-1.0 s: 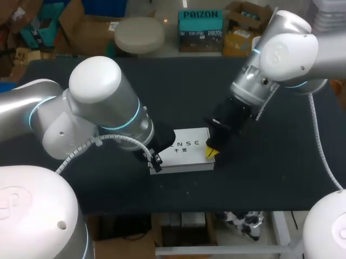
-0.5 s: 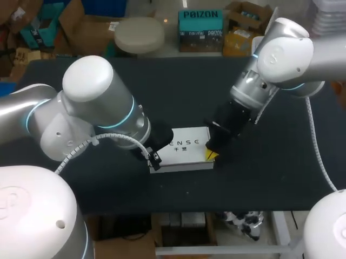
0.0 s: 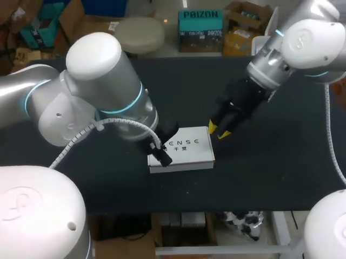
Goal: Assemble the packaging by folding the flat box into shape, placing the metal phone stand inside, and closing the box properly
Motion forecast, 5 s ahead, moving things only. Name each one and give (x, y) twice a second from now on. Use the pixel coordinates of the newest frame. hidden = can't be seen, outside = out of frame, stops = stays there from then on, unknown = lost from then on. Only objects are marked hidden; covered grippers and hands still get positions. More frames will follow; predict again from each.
white cardboard box: (180, 150) (180, 150) (180, 150) (180, 150) (180, 150) (180, 150) (178, 142) (174, 127) (169, 109) (166, 92) (163, 80)
robot's left gripper: (162, 158) (165, 162) (178, 173) (186, 177) (185, 178) (185, 172) (183, 163) (176, 146) (170, 124) (166, 106) (162, 93)
robot's right gripper: (218, 133) (230, 129) (253, 122) (256, 123) (267, 116) (268, 111) (264, 110) stops

